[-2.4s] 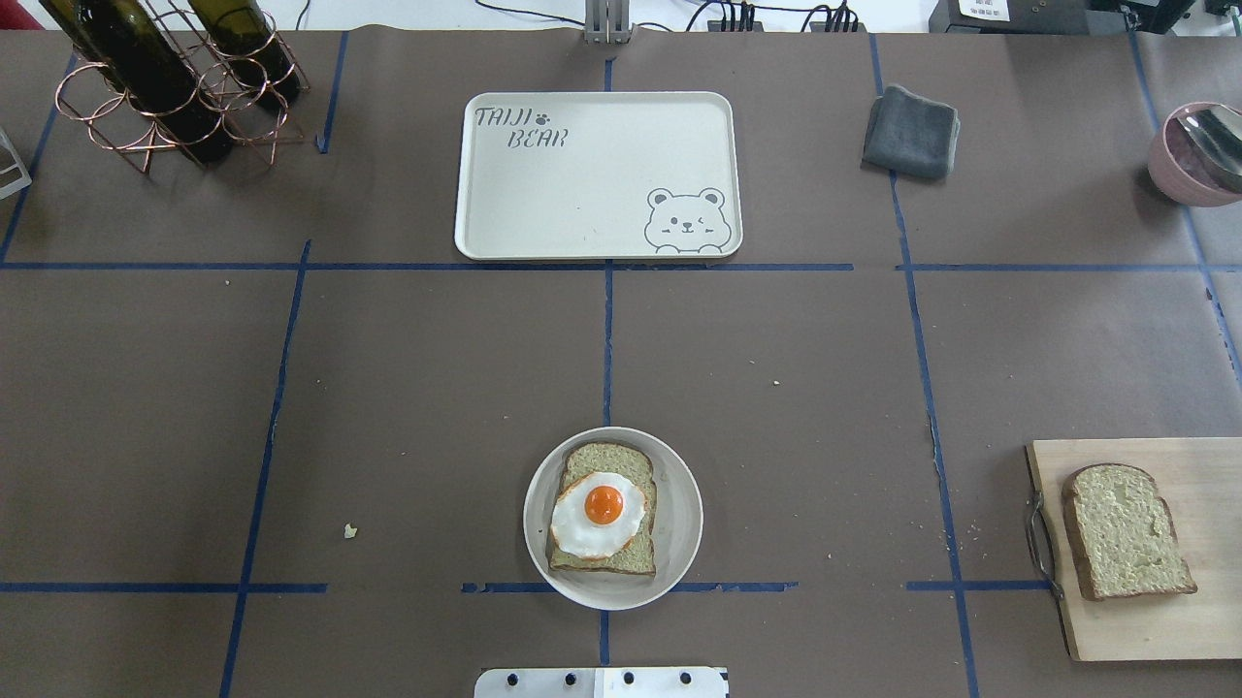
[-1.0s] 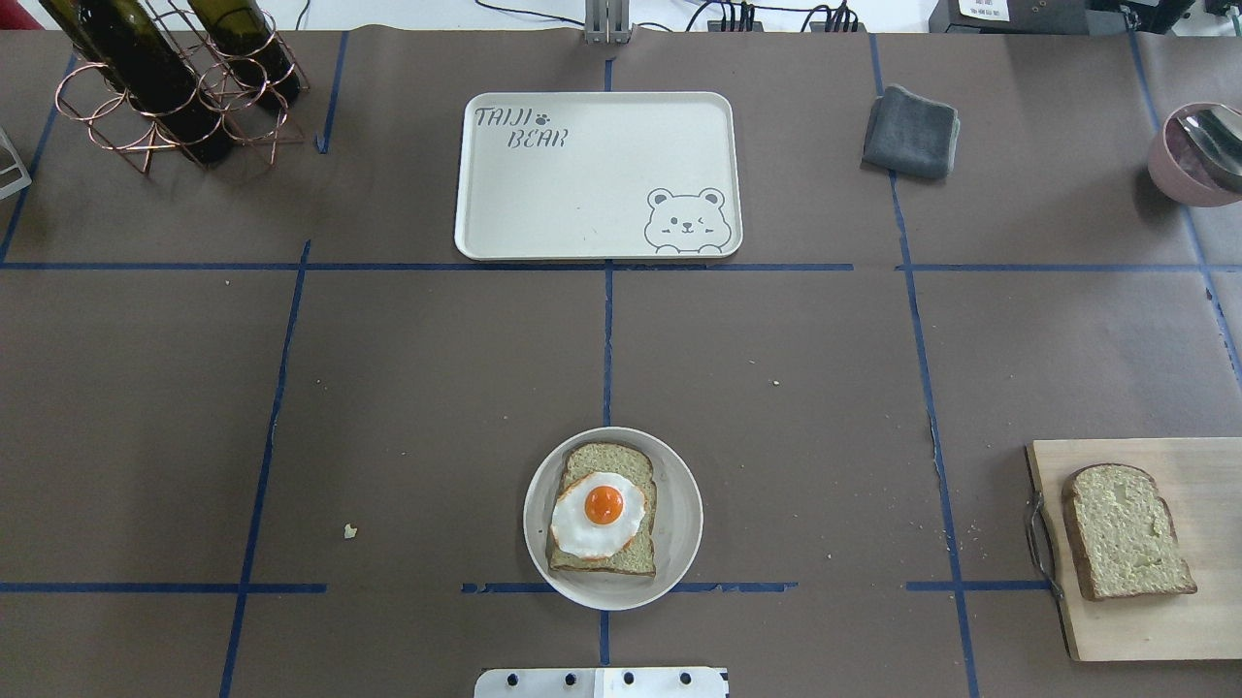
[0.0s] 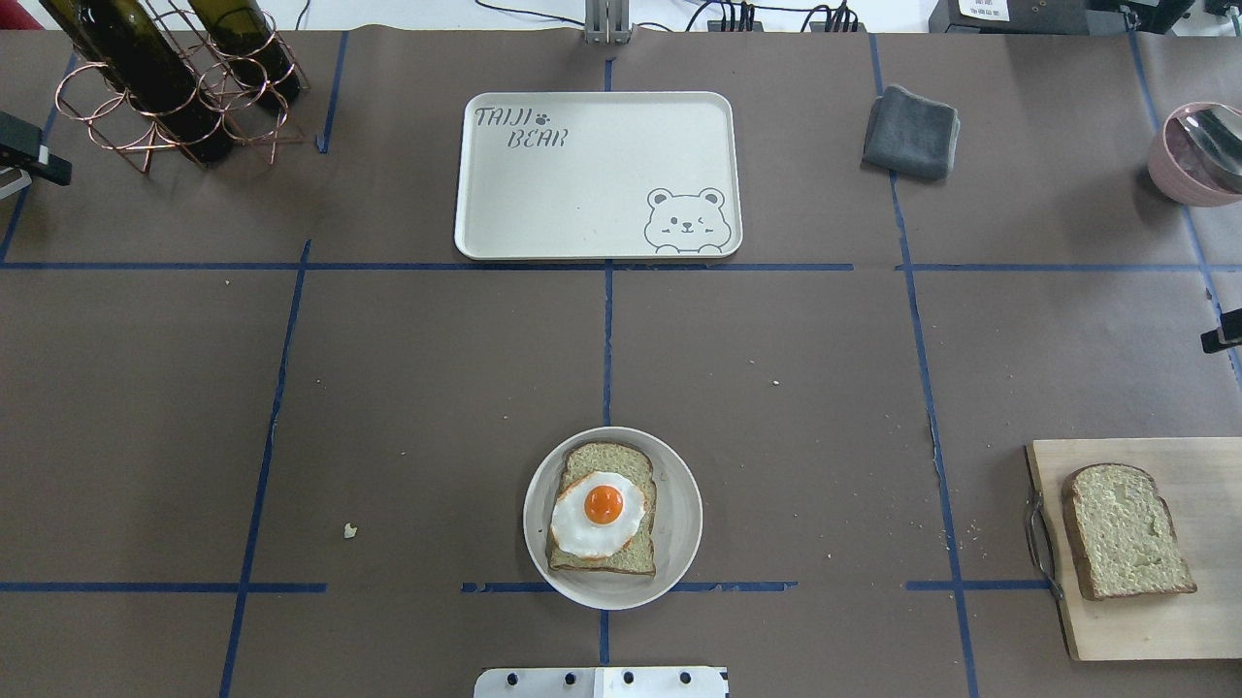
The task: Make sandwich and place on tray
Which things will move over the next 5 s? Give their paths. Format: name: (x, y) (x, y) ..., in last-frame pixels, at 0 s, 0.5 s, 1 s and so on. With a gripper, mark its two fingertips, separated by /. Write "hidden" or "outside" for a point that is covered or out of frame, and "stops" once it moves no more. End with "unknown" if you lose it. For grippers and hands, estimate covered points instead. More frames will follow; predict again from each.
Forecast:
plain bread slice: (1126, 531) (1126, 531) (1126, 531) (1126, 531) (1126, 531) (1125, 531) (1104, 533) (1101, 513) (957, 482) (790, 450) (663, 435)
robot's left gripper: outside/(60, 177) (130, 240)/(204, 222) (185, 259)/(257, 237) (192, 259)/(264, 236) stops
robot's right gripper: (1208, 344)/outside (1211, 435)/outside (1152, 484)/(1221, 488) (1135, 514)/(1200, 516) (1141, 520)/(1178, 521) (1153, 523)/(1158, 523) (1143, 518)/(1147, 518) (1138, 485)/(1140, 485) (994, 388)/(996, 389) (782, 374)/(784, 375) (666, 458)/(670, 458)

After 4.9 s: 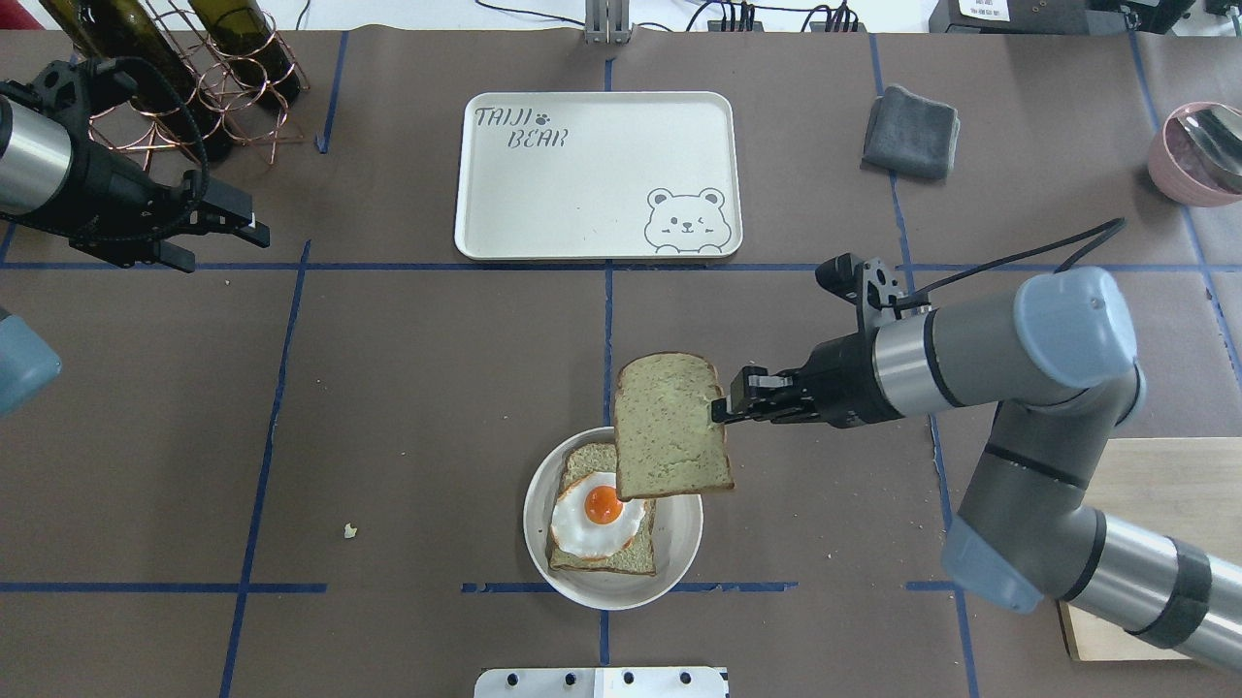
plain bread slice: (671, 427) (642, 455) (612, 484) (606, 493) (607, 493) (607, 493) (607, 493) (607, 493) (607, 493) (603, 494) (614, 491)
robot's left gripper: (195, 263)/(264, 241) (193, 264)/(263, 241) (193, 265)/(262, 242) (199, 266)/(268, 242) (271, 302)/(339, 277) (384, 380)/(455, 353) (461, 458)/(518, 439) (489, 513)/(532, 501) (508, 547)/(542, 537) (520, 547)/(544, 540) (532, 542)/(537, 541)
robot's right gripper: (686, 439)/(690, 440) (644, 474)/(647, 474) (643, 481)/(647, 482) (647, 477)/(666, 479) (677, 425)/(746, 438) (763, 376)/(840, 379) (853, 342)/(929, 337) (908, 340)/(983, 332) (920, 336)/(995, 329) (927, 335)/(1003, 328) (934, 335)/(1010, 328)

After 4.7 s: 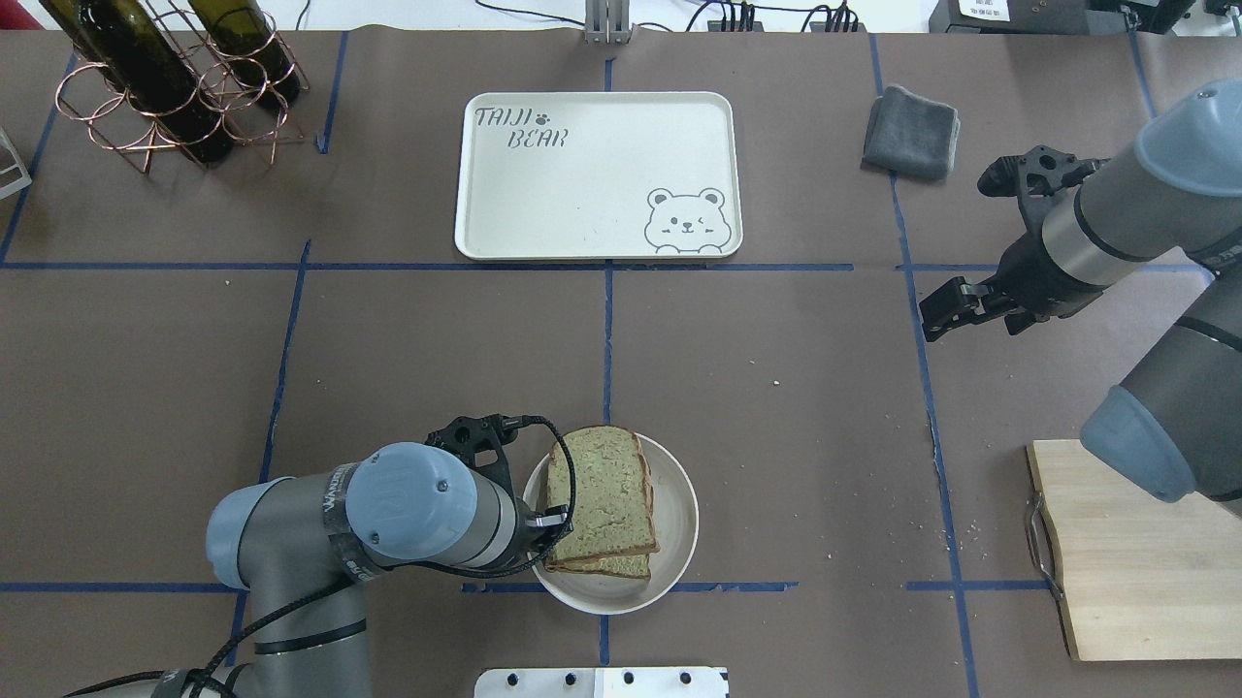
plain bread slice: (600, 494) (624, 488) (656, 448) (638, 349) (594, 256) (585, 163) (584, 145) stops
round white plate: (609, 522) (623, 517) (656, 481) (647, 380) (609, 285) (597, 185) (594, 165) stops
bread slice with egg topping: (600, 514) (616, 510) (648, 475) (639, 377) (602, 285) (591, 188) (590, 167) stops
fried egg: hidden (619, 510) (642, 477) (633, 379) (598, 287) (589, 188) (588, 169) stops
robot's left gripper: (524, 546)/(540, 541) (541, 537)/(546, 536) (570, 498)/(575, 496) (567, 424)/(570, 421) (542, 313)/(544, 310) (553, 237)/(555, 234) (558, 222)/(560, 219) (554, 214)/(557, 208) (492, 236)/(524, 195) (381, 251)/(446, 211) (209, 223)/(290, 208)
robot's right gripper: (929, 335)/(1004, 328) (944, 332)/(1020, 326) (1023, 331)/(1099, 318) (1125, 334)/(1201, 314) outside outside outside outside outside outside outside

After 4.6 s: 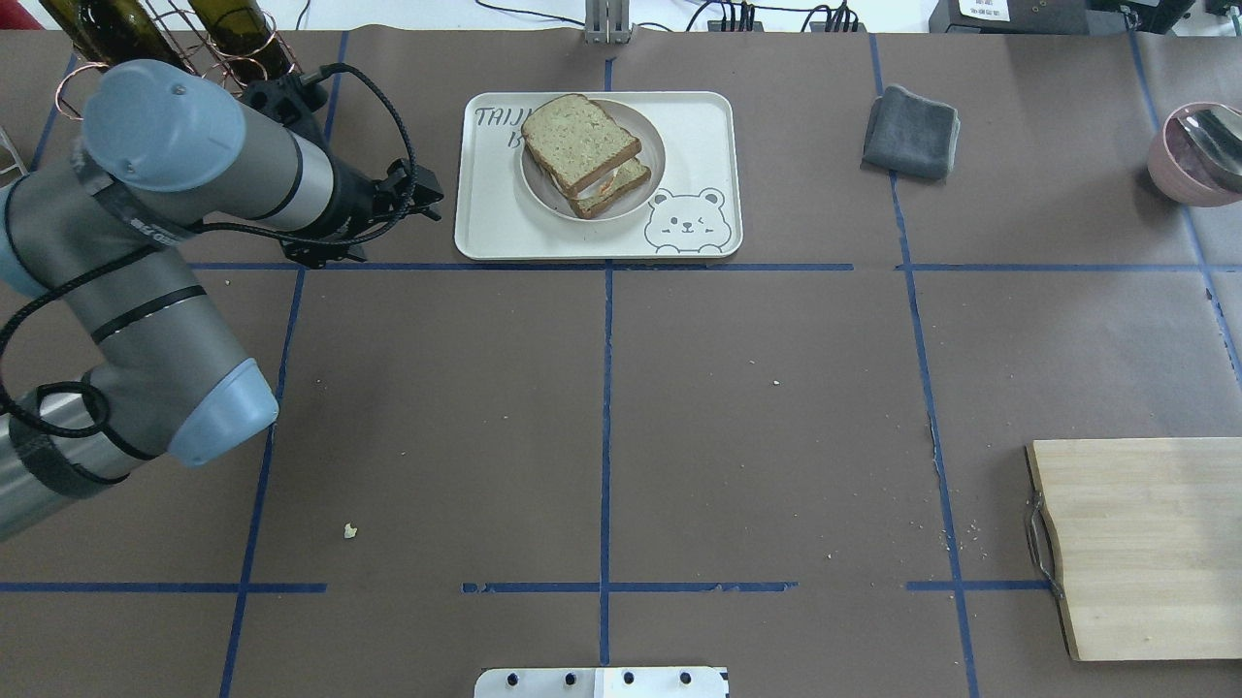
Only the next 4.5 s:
robot's left gripper: (362, 251)/(430, 214) (176, 215)/(259, 204) outside/(7, 183) outside outside outside outside outside stops

